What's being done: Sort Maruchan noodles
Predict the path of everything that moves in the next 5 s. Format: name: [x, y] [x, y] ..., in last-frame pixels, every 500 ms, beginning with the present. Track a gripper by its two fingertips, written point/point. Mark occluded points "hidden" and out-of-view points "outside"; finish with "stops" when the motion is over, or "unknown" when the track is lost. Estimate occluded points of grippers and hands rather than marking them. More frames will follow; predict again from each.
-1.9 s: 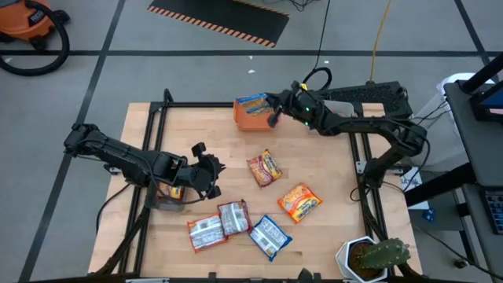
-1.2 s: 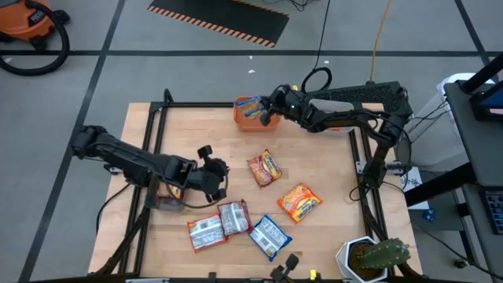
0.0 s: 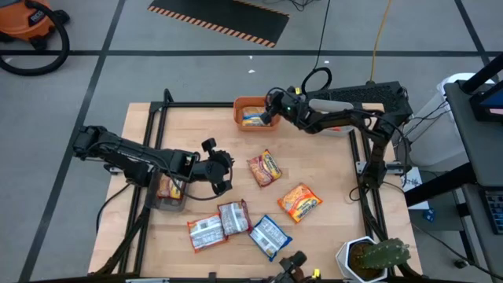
dark red noodle packet: [265, 168] [265, 168] [265, 168] [265, 168] [265, 168] [264, 168] [264, 168] [264, 167] [267, 164] [272, 160] [276, 156]
robot's left gripper: [233, 159]/[233, 161] [233, 162]/[234, 164] [233, 163]/[234, 165] [239, 162]/[240, 164] [239, 162]/[240, 164] [240, 160]/[241, 162] [240, 159]/[241, 161] [243, 160]/[243, 162] [245, 164]/[245, 166] [248, 172]/[248, 174] [250, 167]/[250, 169]
robot's right gripper: [264, 99]/[269, 94] [267, 119]/[270, 112] [275, 155]/[277, 148] [281, 175]/[283, 168] [282, 177]/[284, 168] [279, 180]/[281, 170] [277, 177]/[278, 173] [278, 172]/[278, 172] [281, 168]/[281, 168] [278, 167]/[278, 167] [288, 152]/[288, 152]

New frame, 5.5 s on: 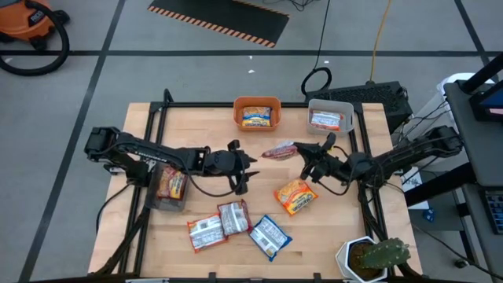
dark red noodle packet: [281, 152] [280, 157] [280, 161] [279, 156] [282, 155] [280, 155] [277, 156] [266, 156] [239, 156] [208, 164] [184, 172]
robot's left gripper: [256, 161]/[259, 171] [258, 153]/[262, 166] [263, 158]/[265, 172] [264, 162]/[265, 176] [265, 155]/[268, 168] [273, 151]/[278, 163] [273, 152]/[278, 165] [273, 156]/[276, 164] [243, 155]/[246, 164] [199, 157]/[203, 164] [172, 178]/[175, 186]
robot's right gripper: [294, 143]/[294, 143] [290, 150]/[290, 150] [288, 147]/[288, 147] [290, 143]/[290, 143] [290, 143]/[290, 143] [289, 147]/[289, 147] [288, 147]/[288, 147] [288, 148]/[288, 147] [296, 139]/[299, 136] [300, 140]/[303, 136] [300, 144]/[303, 140]

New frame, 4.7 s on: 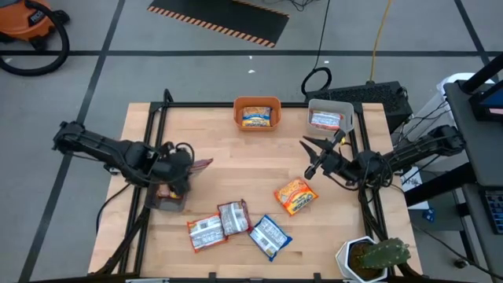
dark red noodle packet: [195, 168] [176, 175] [171, 178] [170, 180] [169, 181] [169, 183] stops
robot's left gripper: [188, 165]/[191, 173] [164, 181]/[165, 188] [150, 190]/[150, 198] [153, 188]/[152, 196] [158, 182]/[157, 192] [166, 165]/[166, 178] [166, 158]/[172, 170] [202, 152]/[210, 165] [212, 157]/[218, 170] [222, 164]/[227, 177] [223, 163]/[228, 176]
robot's right gripper: [300, 141]/[303, 137] [300, 144]/[303, 140] [300, 144]/[303, 140] [300, 144]/[303, 140] [300, 144]/[303, 140] [300, 144]/[303, 140] [300, 144]/[303, 140] [298, 148]/[301, 144] [294, 161]/[295, 156] [299, 189]/[300, 183] [313, 197]/[314, 188]

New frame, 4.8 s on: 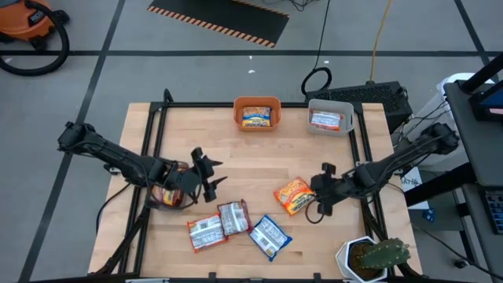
orange noodle packet: [296, 196] [295, 195] [295, 195] [293, 193] [285, 184] [276, 175] [269, 169] [267, 170] [268, 172] [270, 172] [270, 169]
robot's left gripper: [223, 163]/[227, 176] [224, 166]/[228, 179] [230, 172]/[235, 185] [232, 171]/[236, 184] [235, 170]/[240, 183] [236, 170]/[241, 182] [242, 167]/[247, 180] [246, 171]/[251, 185] [254, 171]/[260, 186] [262, 169]/[269, 184] [263, 168]/[269, 184]
robot's right gripper: [311, 194]/[312, 187] [314, 200]/[315, 190] [314, 202]/[315, 191] [311, 194]/[311, 191] [297, 175]/[297, 175] [280, 163]/[280, 163] [276, 158]/[276, 158] [273, 160]/[273, 160] [274, 157]/[274, 157] [272, 159]/[272, 159] [277, 152]/[277, 152]

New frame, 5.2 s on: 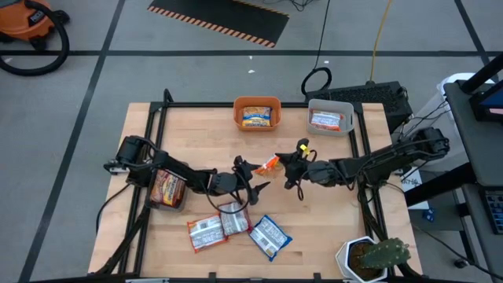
orange noodle packet: [269, 167] [264, 174] [265, 173] [266, 171] [267, 166] [268, 163] [272, 162] [276, 162] [277, 162] [279, 162] [286, 149]
robot's left gripper: [262, 166]/[269, 182] [263, 166]/[269, 181] [264, 169]/[269, 180] [265, 170]/[268, 177] [264, 163]/[267, 170] [266, 154]/[269, 162] [270, 158]/[271, 166] [273, 160]/[274, 168] [274, 161]/[275, 169] [274, 162]/[276, 172] [264, 156]/[271, 172]
robot's right gripper: [276, 155]/[276, 155] [271, 165]/[271, 165] [271, 165]/[271, 165] [273, 161]/[273, 161] [289, 157]/[290, 151] [299, 162]/[299, 151] [295, 165]/[294, 152] [289, 168]/[287, 155] [286, 167]/[284, 157] [285, 166]/[284, 158] [291, 158]/[291, 150]

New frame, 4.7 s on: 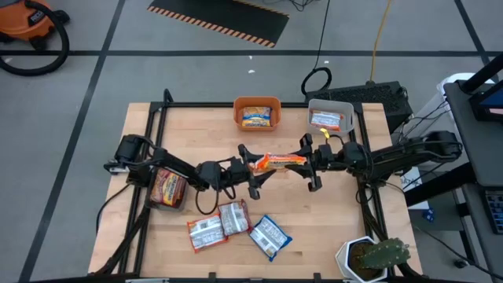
orange noodle packet: [280, 162] [292, 138] [296, 100] [304, 86] [316, 85] [319, 83] [323, 80] [331, 94] [330, 109] [328, 114] [326, 117]
robot's left gripper: [271, 156]/[276, 170] [255, 156]/[264, 171] [252, 164]/[260, 178] [251, 176]/[258, 192] [251, 179]/[257, 195] [251, 180]/[257, 197] [251, 180]/[257, 197] [253, 182]/[258, 199] stops
robot's right gripper: [286, 165]/[285, 158] [296, 141]/[297, 135] [300, 103]/[304, 98] [307, 86]/[310, 83] [319, 83]/[322, 81] [318, 85]/[322, 83] [330, 77]/[333, 75] [336, 92]/[340, 89] [332, 106]/[336, 104] [329, 112]/[334, 110] [328, 113]/[335, 110]

